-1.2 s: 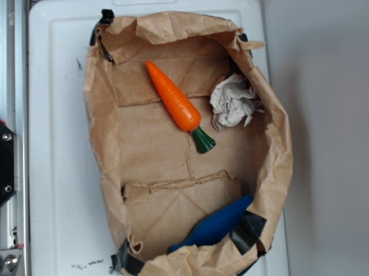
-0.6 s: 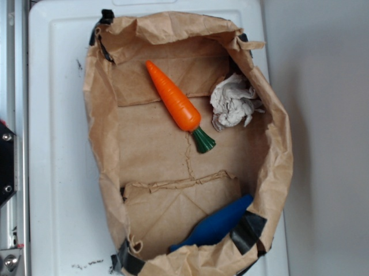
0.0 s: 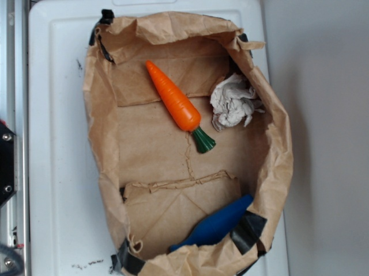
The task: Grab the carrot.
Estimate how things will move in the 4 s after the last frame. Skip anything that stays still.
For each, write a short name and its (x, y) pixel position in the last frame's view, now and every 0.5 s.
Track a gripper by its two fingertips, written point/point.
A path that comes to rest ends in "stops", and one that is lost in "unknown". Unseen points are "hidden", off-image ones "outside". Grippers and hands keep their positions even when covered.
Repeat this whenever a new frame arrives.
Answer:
orange toy carrot: (180, 107) (180, 107) (180, 107) (180, 107) (180, 107) (180, 107) (183, 108) (188, 112) (191, 114)
crumpled white paper: (234, 102) (234, 102) (234, 102) (234, 102) (234, 102) (234, 102) (234, 100) (236, 97) (237, 95)
black robot gripper: outside outside (86, 95)/(146, 103) (121, 80)/(177, 95) (127, 79)/(181, 97) (138, 82)/(187, 98) (154, 84)/(196, 96) (166, 86)/(206, 99) (174, 87)/(212, 100)

